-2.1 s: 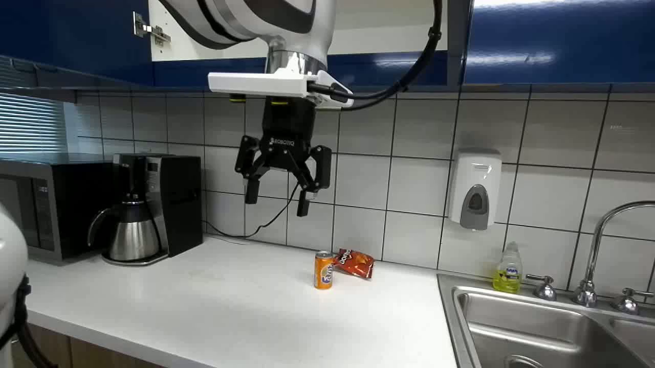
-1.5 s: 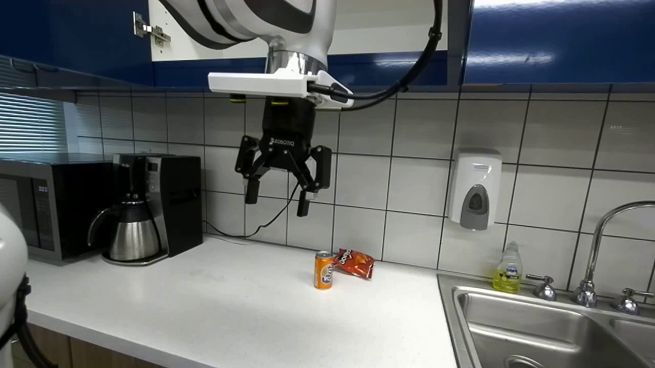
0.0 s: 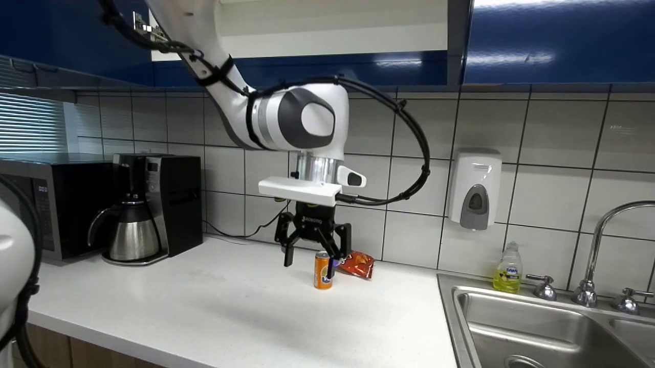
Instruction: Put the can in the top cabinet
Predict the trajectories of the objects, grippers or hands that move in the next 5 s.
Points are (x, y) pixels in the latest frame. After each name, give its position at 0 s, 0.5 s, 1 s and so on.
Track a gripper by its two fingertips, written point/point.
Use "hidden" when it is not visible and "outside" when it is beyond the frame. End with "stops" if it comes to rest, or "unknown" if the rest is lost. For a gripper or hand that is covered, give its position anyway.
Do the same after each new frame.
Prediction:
orange Fanta can: (323, 270) (323, 270) (323, 270) (323, 270) (323, 270) (323, 270) (323, 270) (325, 270) (329, 272) (323, 261) (308, 234)
gripper: (330, 276)/(290, 266) (334, 293)/(299, 287) (336, 290)/(305, 286) (336, 281)/(307, 278) (337, 275)/(309, 272) (338, 272)/(311, 269) (335, 271)/(315, 269) (334, 271)/(317, 269) (339, 274)/(321, 271) (338, 264)/(318, 261) (319, 247)/(297, 244)

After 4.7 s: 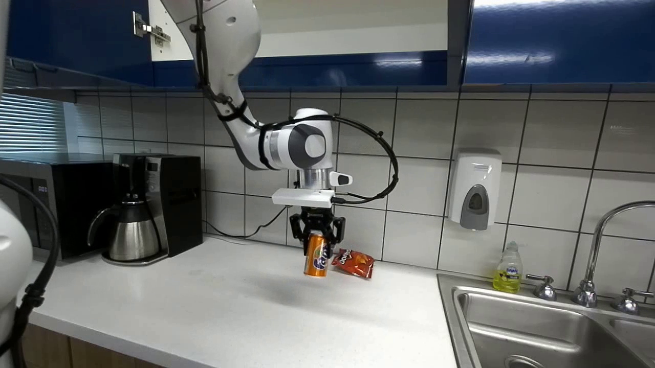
orange Fanta can: (317, 254) (300, 217) (285, 178) (284, 118) (283, 58) (282, 9) (289, 10) (297, 23) (302, 30) stops
gripper: (330, 258)/(309, 256) (311, 233)/(288, 231) (301, 182)/(275, 180) (298, 95)/(272, 97) (294, 33)/(269, 38) (298, 2)/(274, 7) (304, 3)/(282, 7) (313, 26)/(293, 30) (315, 34)/(295, 37) (318, 36)/(298, 39) (325, 34)/(297, 39)

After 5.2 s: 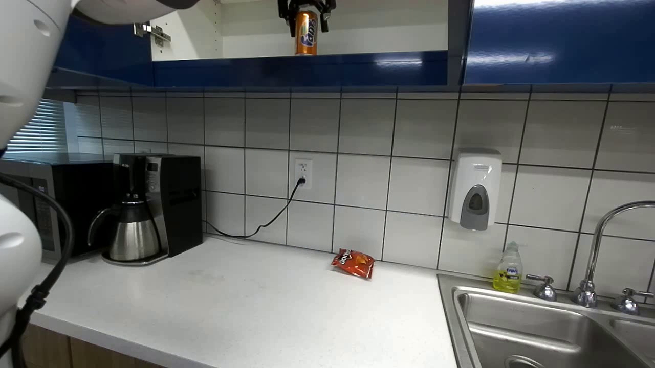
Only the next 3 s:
gripper: (326, 32)/(297, 37) (328, 19)/(297, 24) (330, 13)/(295, 18) (319, 5)/(280, 8) (305, 12)/(263, 13) (296, 61)/(253, 58) (284, 133)/(241, 128)

